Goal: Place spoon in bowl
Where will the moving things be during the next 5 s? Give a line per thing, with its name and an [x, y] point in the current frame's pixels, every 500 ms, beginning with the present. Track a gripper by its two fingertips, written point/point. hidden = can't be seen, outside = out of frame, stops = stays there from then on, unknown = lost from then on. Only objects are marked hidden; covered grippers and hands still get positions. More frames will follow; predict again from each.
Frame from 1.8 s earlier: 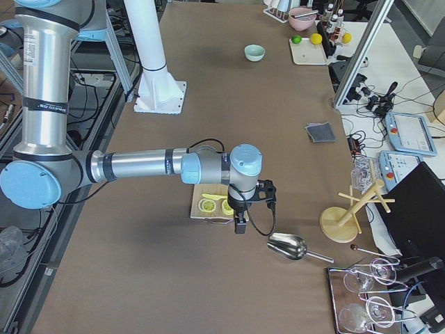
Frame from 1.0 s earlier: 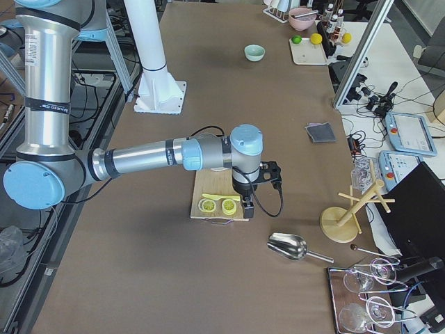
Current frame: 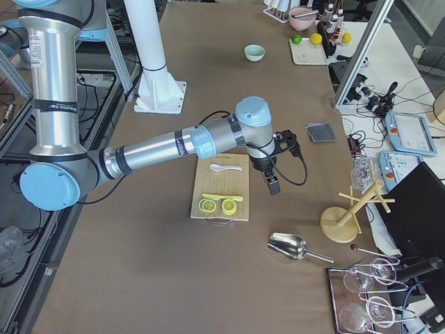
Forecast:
pale green bowl: [254, 53] [254, 53] [254, 53] [254, 53] [255, 53] [255, 57] [255, 66] [252, 77] [245, 88] [241, 94] [241, 95]
robot's left gripper: outside [270, 1]/[264, 7] [263, 22]/[259, 27] [261, 41]/[257, 45] [258, 48]/[256, 51] [259, 50]/[259, 50] [261, 58]/[261, 59] [249, 75]/[249, 75] [243, 86]/[243, 86] [244, 87]/[243, 88] [256, 62]/[253, 69]
robot's right gripper: [264, 173]/[274, 193] [267, 159]/[272, 179] [264, 149]/[266, 167] [263, 148]/[265, 166] [263, 148]/[265, 166] [263, 149]/[265, 166] [263, 149]/[265, 167] [263, 150]/[264, 168] [263, 150]/[265, 168] [262, 147]/[263, 164] [255, 135]/[255, 152]

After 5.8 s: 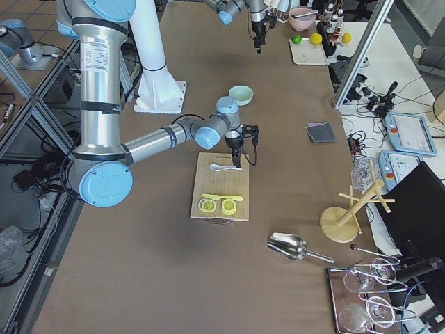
white spoon: [225, 168] [225, 168] [225, 168] [225, 163] [228, 144] [230, 125] [236, 98] [239, 92] [242, 94] [244, 96] [245, 97]
robot's left gripper: [263, 46]/[259, 54] [263, 46]/[259, 54] [263, 46]/[259, 54] [263, 46]/[259, 54] [262, 46]/[259, 54] [263, 45]/[259, 52] [270, 32]/[265, 40] stops
robot's right gripper: [239, 153]/[239, 167] [239, 163]/[239, 174] [239, 165]/[239, 168] [237, 166]/[237, 168] [238, 158]/[238, 159] [244, 127]/[243, 128] [249, 99]/[248, 100] [253, 86]/[252, 87] [258, 88]/[258, 89] [259, 90]/[258, 92] [254, 76]/[248, 89]

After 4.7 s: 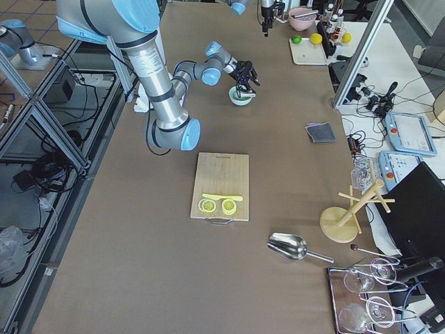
robot's left gripper: [270, 29]/[266, 37] [270, 28]/[266, 36] [275, 9]/[271, 16] outside outside outside outside stops
robot's right gripper: [258, 87]/[255, 92] [253, 73]/[247, 87] [257, 91]/[255, 103] [262, 122]/[266, 136] [251, 180]/[257, 199] [237, 209]/[240, 233] [229, 212]/[229, 237] stops

